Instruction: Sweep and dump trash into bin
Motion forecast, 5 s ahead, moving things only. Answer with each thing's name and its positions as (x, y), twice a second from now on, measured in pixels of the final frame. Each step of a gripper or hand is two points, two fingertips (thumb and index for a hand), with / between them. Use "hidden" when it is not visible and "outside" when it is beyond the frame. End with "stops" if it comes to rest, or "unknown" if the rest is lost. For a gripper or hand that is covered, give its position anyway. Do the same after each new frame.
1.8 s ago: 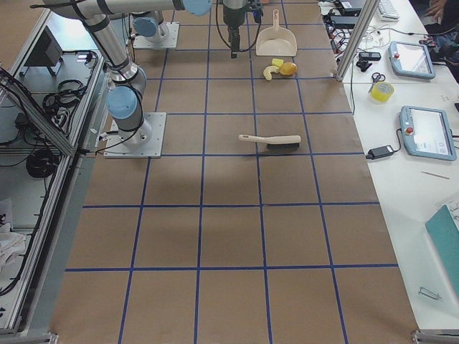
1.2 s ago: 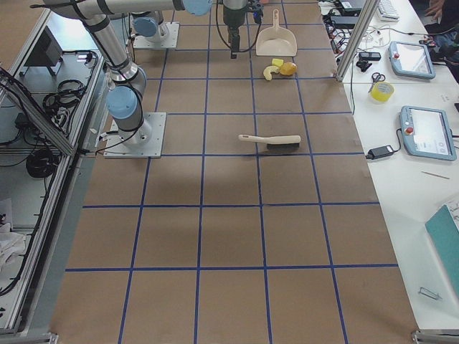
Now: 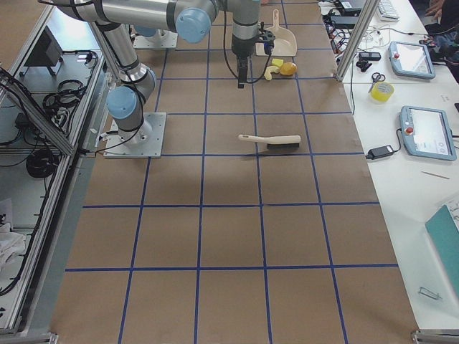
human hand: (430, 5)/(425, 12) (430, 5)/(425, 12) (430, 5)/(425, 12) (429, 5)/(425, 11) (421, 4)/(418, 10) (402, 2)/(400, 7) (397, 2)/(394, 9) stops
robot's right gripper: (240, 71)/(241, 87) (248, 92)/(251, 108) (253, 106)/(255, 123) (252, 118)/(255, 135) (251, 127)/(253, 143) (249, 130)/(250, 146) (248, 132)/(249, 147) (248, 135)/(249, 148) (247, 137)/(248, 147) stops

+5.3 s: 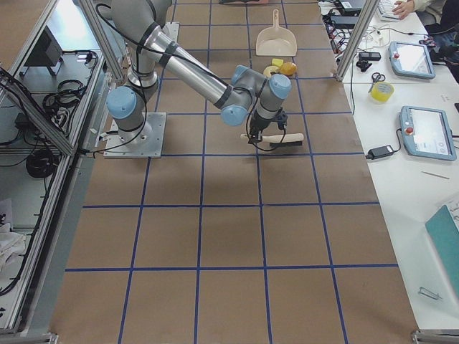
cream hand brush with black bristles: (275, 139) (278, 123) (281, 108) (283, 92) (284, 87) (284, 82) (283, 82) (282, 81) stops
robot's right gripper: (250, 138)/(250, 142) (253, 122)/(253, 127) (257, 99)/(257, 103) (259, 90)/(259, 94) (260, 84)/(260, 88) (260, 79)/(260, 82) (259, 78)/(259, 82) (258, 78)/(258, 81) stops

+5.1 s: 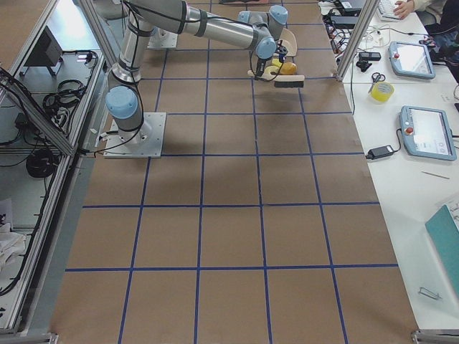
cream hand brush with black bristles: (279, 79) (278, 78) (278, 78) (278, 77) (278, 77) (277, 77) (276, 77) (275, 77) (274, 77) (272, 75) (271, 74)
robot's left gripper: outside outside outside outside outside outside/(282, 2) (291, 11)/(278, 11) (287, 13)/(275, 13) (286, 14)/(273, 14) (285, 16)/(273, 15) (283, 17)/(272, 17)
robot's right gripper: (257, 76)/(256, 79) (256, 75)/(256, 79) (256, 74)/(255, 77) (256, 74)/(255, 77) (256, 74)/(255, 77) (255, 74)/(255, 77) (254, 71)/(254, 75) (253, 72)/(253, 76) (253, 72)/(252, 75) (252, 71)/(251, 74) (249, 69)/(248, 72)

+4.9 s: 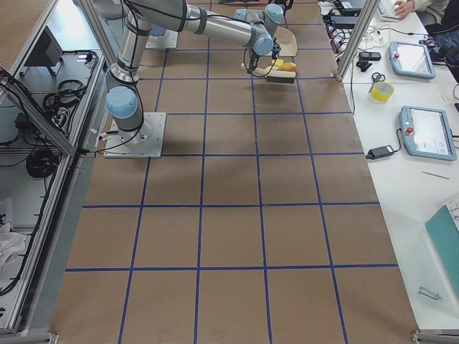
cream hand brush with black bristles: (271, 74) (271, 74) (270, 74) (269, 74) (267, 74) (267, 72) (269, 68) (270, 60) (270, 51) (270, 43) (269, 40)
yellow sponge piece: (278, 62) (278, 62) (278, 62) (278, 62) (278, 62) (278, 60) (278, 56) (280, 51) (282, 45) (284, 39) hidden
orange-brown potato-shaped lump: (288, 68) (288, 68) (288, 68) (288, 68) (288, 68) (289, 67) (289, 66) (290, 60) (292, 54) (293, 48) (293, 47)
pale yellow curved scrap: (271, 71) (271, 71) (271, 71) (271, 71) (271, 71) (272, 68) (273, 64) (274, 59) (274, 54) (275, 48) (275, 48)
robot's right gripper: (250, 69)/(249, 72) (247, 70)/(247, 73) (246, 70)/(246, 73) (247, 69)/(247, 73) (245, 70)/(244, 74) (243, 68)/(243, 71) (248, 64)/(247, 67) (251, 57)/(251, 60) (252, 49)/(251, 52) (251, 40)/(250, 43) (249, 34)/(248, 37)

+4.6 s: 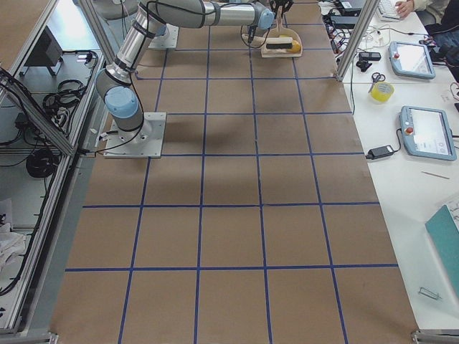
cream hand brush with black bristles: (270, 42) (269, 40) (269, 38) (270, 40) (275, 55) (279, 80) (281, 107) (284, 132) (278, 141) stops
robot's left gripper: (282, 19)/(276, 19) (282, 19)/(277, 19) (282, 19)/(277, 19) (282, 20)/(277, 20) (280, 13)/(275, 14) outside outside outside outside outside outside
robot's right gripper: (250, 38)/(250, 42) (249, 34)/(248, 37) (247, 31)/(246, 34) (248, 35)/(247, 38) (251, 51)/(251, 54) (258, 72)/(258, 76) (257, 107)/(256, 111) (258, 129)/(258, 133) (251, 136)/(252, 141) stops

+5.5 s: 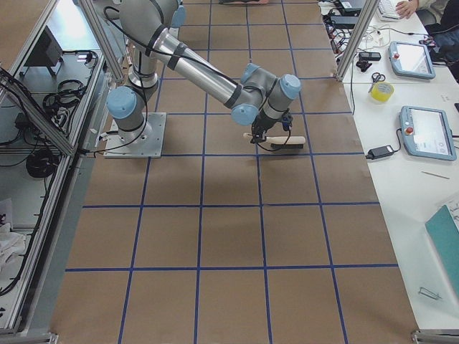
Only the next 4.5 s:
beige dustpan: hidden hidden hidden hidden hidden hidden hidden (267, 4) (269, 9) (272, 14)
human hand: (397, 4)/(396, 9) (397, 4)/(396, 9) (397, 4)/(395, 8) (395, 2)/(392, 5) (393, 0)/(390, 3) (391, 0)/(386, 2) (390, 0)/(385, 3) (395, 3)/(393, 9) stops
robot's right gripper: (252, 138)/(252, 142) (252, 138)/(252, 143) (253, 139)/(253, 144) (255, 133)/(257, 149) (259, 114)/(259, 130) (258, 75)/(258, 91) (254, 61)/(254, 75) (252, 58)/(252, 72) (250, 56)/(249, 70) (249, 55)/(248, 69)

